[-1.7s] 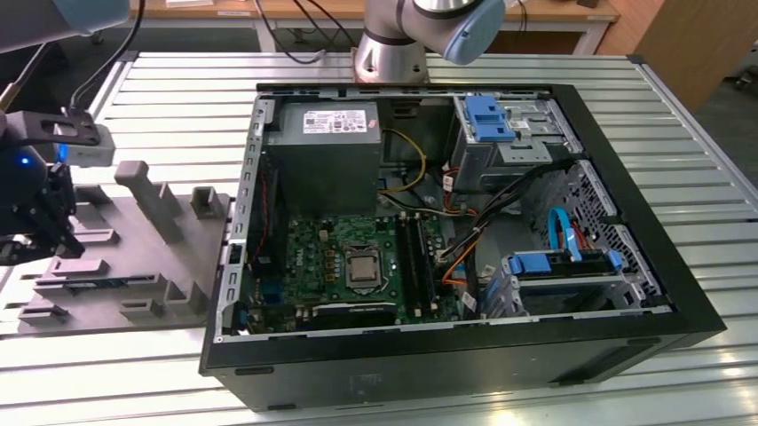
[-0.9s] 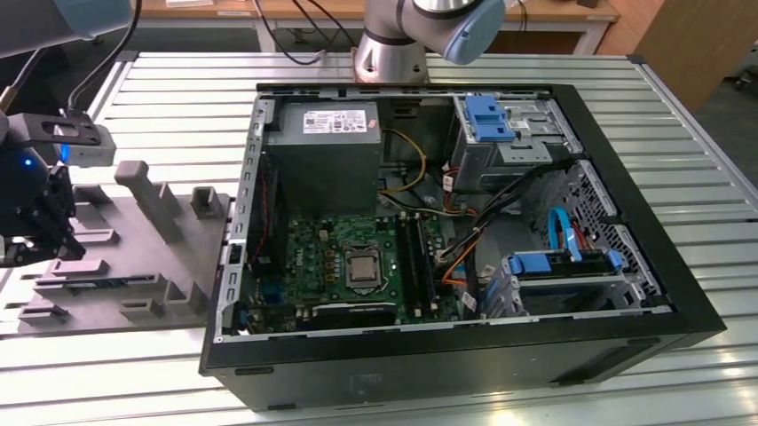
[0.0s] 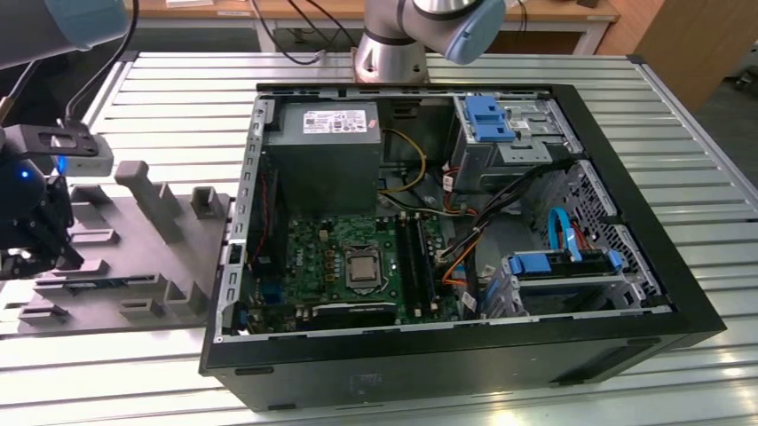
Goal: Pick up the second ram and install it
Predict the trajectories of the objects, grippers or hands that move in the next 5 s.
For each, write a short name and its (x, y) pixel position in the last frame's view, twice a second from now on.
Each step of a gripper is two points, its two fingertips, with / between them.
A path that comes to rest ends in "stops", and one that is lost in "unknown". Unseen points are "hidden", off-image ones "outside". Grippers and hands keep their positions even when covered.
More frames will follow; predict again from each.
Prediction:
gripper: (83, 265)/(82, 266) (83, 270)/(83, 270) (84, 272)/(84, 272) (84, 273)/(84, 273) (85, 274)/(85, 274) (85, 274)/(85, 275) (85, 276)/(85, 276) (85, 276)/(85, 276) (86, 274)/(84, 278) (89, 266)/(81, 286) (93, 269)/(85, 288)

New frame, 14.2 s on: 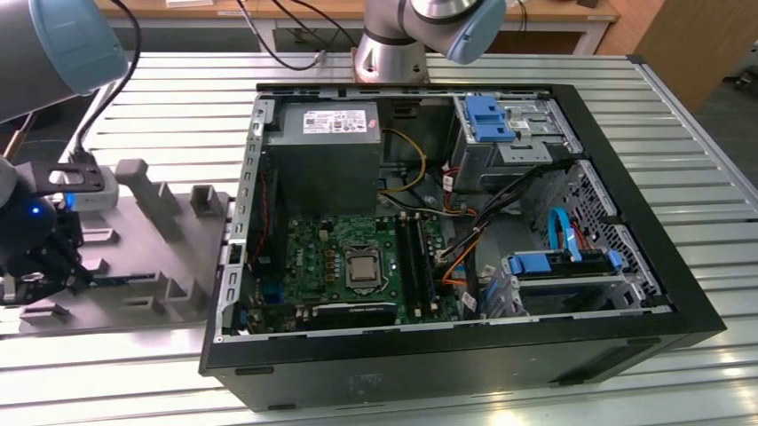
blue RAM stick: (97, 282) (97, 282) (97, 283) (96, 282) (96, 282) (96, 282) (96, 282) (96, 282) (94, 280) (90, 277) (84, 271)
gripper: (93, 281)/(92, 283) (93, 281)/(92, 283) (93, 281)/(92, 283) (93, 281)/(92, 283) (92, 280)/(91, 282) (91, 280)/(90, 281) (91, 280)/(90, 281) (91, 280)/(90, 281) (91, 280)/(90, 281) (87, 277)/(87, 278) (80, 270)/(79, 272)

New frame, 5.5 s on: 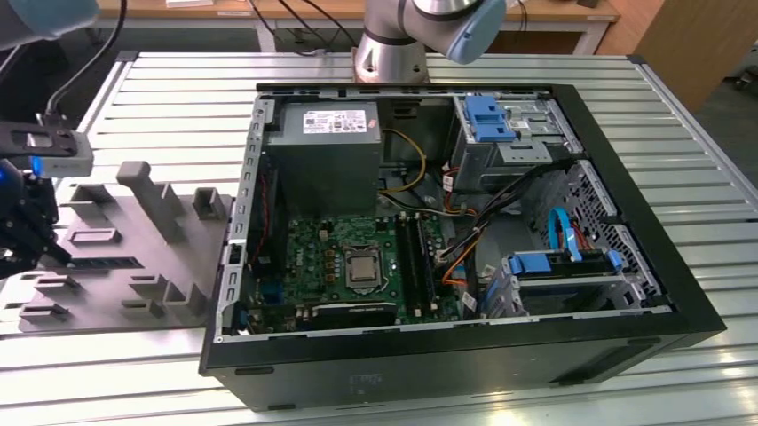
blue RAM stick: (76, 264) (62, 252) (48, 241) (34, 229) (21, 218) (9, 204) (1, 189) (0, 178) (6, 174) (15, 174) (24, 173)
gripper: (70, 262)/(70, 264) (59, 252)/(58, 254) (45, 241)/(44, 243) (31, 229)/(30, 230) (15, 215)/(14, 217) outside outside outside outside outside outside

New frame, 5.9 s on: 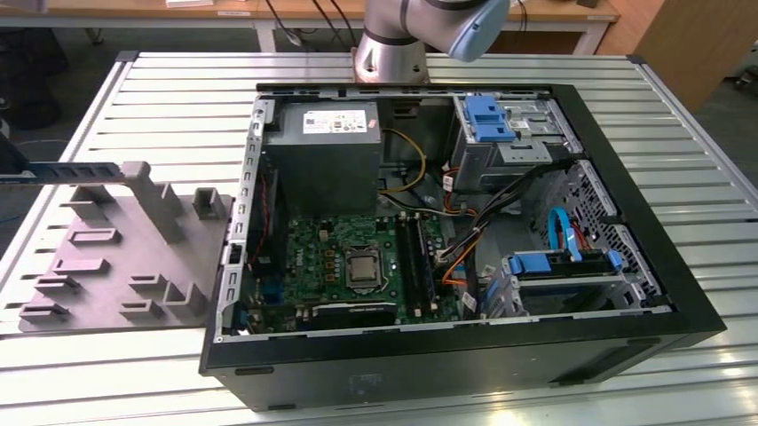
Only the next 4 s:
blue RAM stick: (41, 173) (63, 173) (84, 172) (101, 171) (100, 171) (98, 168) (98, 167) (105, 166) (115, 166)
gripper: (19, 168)/(18, 170) (47, 168)/(46, 170) (75, 168)/(74, 170) (92, 168)/(91, 170) (92, 168)/(91, 170) (89, 165)/(89, 166) (89, 164)/(88, 165) (90, 163)/(90, 165) (103, 163)/(102, 165)

